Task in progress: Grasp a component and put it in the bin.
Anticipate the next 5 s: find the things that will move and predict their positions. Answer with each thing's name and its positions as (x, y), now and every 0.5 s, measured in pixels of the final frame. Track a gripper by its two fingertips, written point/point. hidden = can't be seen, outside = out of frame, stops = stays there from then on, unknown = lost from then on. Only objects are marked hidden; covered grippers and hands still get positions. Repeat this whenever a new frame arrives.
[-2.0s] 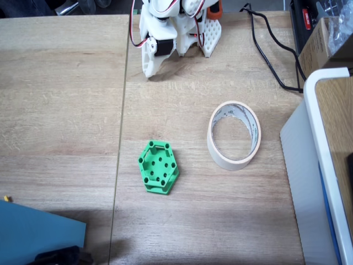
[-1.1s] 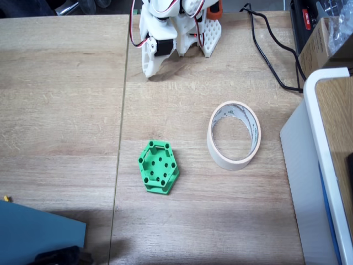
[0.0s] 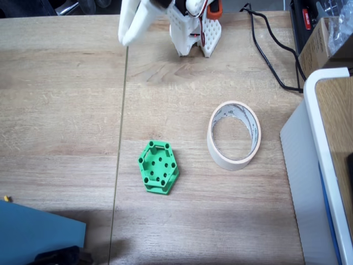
white robot gripper: (121, 42)/(125, 45) (119, 81)/(124, 85) (121, 106)/(133, 116) (136, 122)/(153, 135) (148, 133)/(167, 146) (147, 137)/(165, 152) (133, 149)/(149, 164) (123, 156)/(136, 173) (126, 154)/(138, 171) (134, 151)/(147, 167) (143, 152)/(158, 168)

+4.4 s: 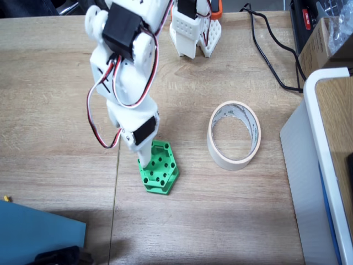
green hexagonal plastic component: (158, 167) (158, 167) (158, 167) (160, 169) (174, 172) (209, 158) (232, 138) (233, 122) (233, 123) (235, 129) (236, 131)
white robot gripper: (132, 150)/(145, 167) (143, 152)/(158, 169) (143, 152)/(155, 166) (145, 153)/(153, 161) (160, 155)/(169, 162) (198, 143)/(208, 148) (227, 127)/(237, 130) (229, 109)/(239, 112) (228, 112)/(237, 115) (228, 113)/(243, 117) (231, 110)/(251, 113)

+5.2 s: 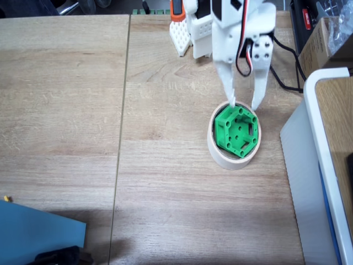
white robot gripper: (233, 107)/(254, 110) (175, 103)/(188, 107) (127, 83)/(133, 87) (111, 63)/(115, 67) (123, 69)/(126, 73) (130, 77)/(134, 81) (139, 83)/(142, 86) (150, 78)/(154, 81) stops

